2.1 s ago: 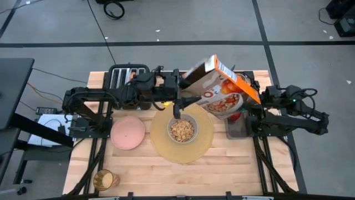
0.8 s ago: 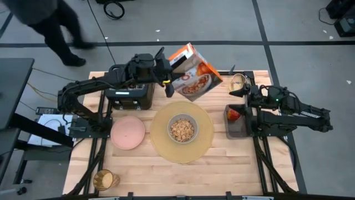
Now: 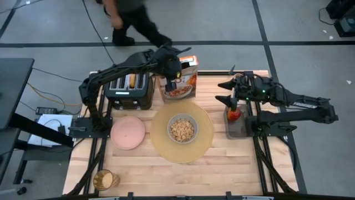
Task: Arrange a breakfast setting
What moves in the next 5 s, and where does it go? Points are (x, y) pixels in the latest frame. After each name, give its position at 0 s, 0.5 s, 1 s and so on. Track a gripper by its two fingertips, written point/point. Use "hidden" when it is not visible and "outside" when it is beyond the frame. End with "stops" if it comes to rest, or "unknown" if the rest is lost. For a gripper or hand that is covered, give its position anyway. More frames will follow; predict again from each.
pink plate: (128, 133) (128, 133) (128, 133) (128, 133) (128, 133) (128, 133) (128, 133) (128, 133) (137, 138) (148, 145) (159, 152)
robot's left gripper: (180, 76)/(180, 76) (180, 72)/(180, 73) (183, 69)/(183, 72) (183, 62)/(185, 70) (153, 89)/(154, 96) (132, 136)/(133, 143) (137, 137)/(140, 143) (137, 140)/(140, 144) (137, 147)/(137, 148) (140, 160)/(140, 161) (147, 163)/(147, 164)
robot's right gripper: (214, 96)/(217, 85) (207, 92)/(210, 82) (205, 92)/(208, 81) (205, 92)/(209, 82) (209, 105)/(213, 94) (201, 122)/(207, 112) (193, 150)/(200, 142) (191, 150)/(198, 142) (194, 145)/(199, 136) (196, 139)/(201, 130) (194, 137)/(201, 129)

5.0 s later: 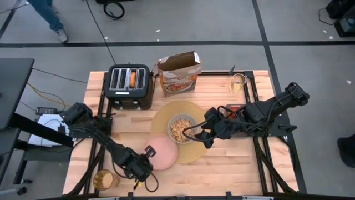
red apple: (234, 114) (234, 114) (234, 114) (234, 114) (234, 114) (234, 114) (234, 114) (233, 111) (231, 107) (202, 120) (172, 142)
robot's left gripper: (147, 163)/(147, 164) (148, 165)/(147, 166) (146, 166)/(142, 170) (149, 148)/(146, 156) (163, 120)/(161, 129) (149, 110)/(144, 119) (148, 108)/(144, 118) (148, 110)/(144, 120) (156, 108)/(151, 120) (141, 105)/(136, 118) (124, 97)/(121, 110)
robot's right gripper: (194, 137)/(201, 129) (199, 131)/(208, 125) (219, 116)/(230, 113) (231, 114)/(240, 114) (238, 116)/(244, 113) (237, 115)/(243, 112) (233, 112)/(237, 111) (235, 113)/(236, 113) (236, 106)/(237, 106) (207, 117)/(207, 117) (171, 150)/(172, 149)

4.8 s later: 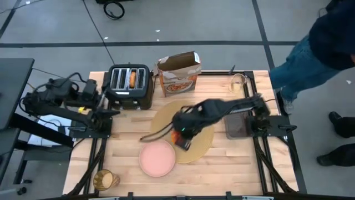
red apple: (178, 137) (162, 151) (163, 131) (164, 111) stops
robot's left gripper: (127, 100)/(122, 113) (126, 100)/(124, 112) (127, 99)/(126, 110) (128, 97)/(129, 106) (129, 98)/(129, 107) (129, 99)/(128, 109) (129, 100)/(128, 109) (129, 100)/(128, 109) (129, 100)/(128, 109) (129, 103)/(129, 113) (124, 82)/(135, 85)
robot's right gripper: (182, 137)/(183, 136) (166, 146)/(166, 146) (164, 108)/(164, 108) (164, 108)/(164, 107) (167, 108)/(167, 108) (165, 109)/(166, 107) (166, 108)/(167, 108) (166, 108)/(167, 108) (164, 108)/(165, 105) (164, 107)/(167, 101) (174, 106)/(178, 100)

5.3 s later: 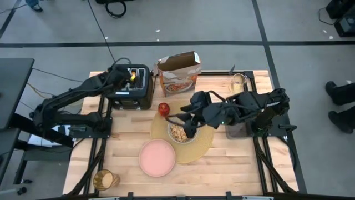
bagel half: (133, 79) hidden hidden (129, 76) (134, 106) (148, 144) (155, 154) (156, 156) stops
robot's left gripper: (125, 78)/(135, 78) (129, 79)/(138, 80) (131, 79)/(135, 79) (128, 71)/(131, 72) (129, 104)/(129, 107) (146, 147)/(144, 150) (153, 156)/(151, 158) (154, 158)/(152, 161) (154, 160)/(151, 165) (152, 155)/(150, 161) (150, 138)/(149, 145)
robot's right gripper: (176, 115)/(180, 109) (176, 116)/(180, 111) (177, 115)/(180, 109) (177, 115)/(180, 109) (177, 115)/(180, 108) (177, 114)/(180, 108) (176, 112)/(180, 107) (176, 116)/(179, 110) (177, 122)/(180, 116) (196, 120)/(202, 116) (223, 89)/(232, 91)

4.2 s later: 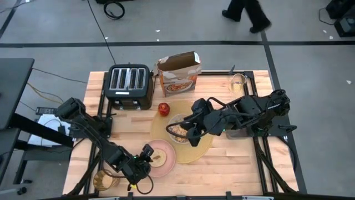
spoon with blue-grey handle: (241, 84) (241, 84) (241, 84) (241, 84) (241, 84) (241, 83) (240, 82) (237, 80) (223, 89) (194, 138) (191, 145)
robot's left gripper: (153, 161)/(150, 166) (150, 146)/(149, 153) (153, 133)/(152, 140) (156, 120)/(156, 127) (154, 114)/(155, 120) (154, 114)/(154, 121) (152, 114)/(153, 120) (145, 110)/(146, 116) (147, 114)/(146, 123) (168, 134)/(164, 143) (186, 137)/(186, 145)
robot's right gripper: (179, 125)/(183, 120) (203, 107)/(211, 105) (233, 85)/(240, 89) (240, 80)/(244, 84) (242, 83)/(244, 85) (244, 83)/(247, 86) (245, 81)/(246, 82) (248, 78)/(248, 78) (228, 79)/(228, 79) (198, 127)/(198, 127) (193, 134)/(193, 134)

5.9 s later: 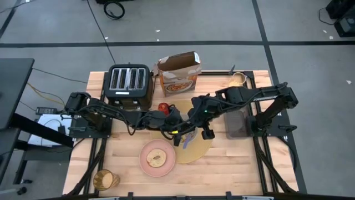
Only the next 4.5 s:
spoon with blue-grey handle: (189, 137) (186, 126) (184, 110) (182, 101) (181, 96) (181, 91) (191, 106) (202, 122) (206, 127) (205, 127)
robot's left gripper: (195, 127)/(195, 129) (193, 119)/(193, 119) (182, 97)/(182, 97) (179, 89)/(179, 89) (178, 84)/(178, 84) (175, 87)/(179, 90) (149, 99)/(153, 108) (145, 111)/(148, 121) (145, 114)/(147, 125) (144, 117)/(146, 128)
robot's right gripper: (190, 127)/(190, 127) (196, 124)/(195, 116) (188, 118)/(193, 110) (180, 103)/(185, 97) (181, 98)/(183, 95) (182, 98)/(183, 96) (203, 134)/(205, 133) (207, 136)/(209, 136) (205, 138)/(207, 138) (202, 137)/(205, 137)

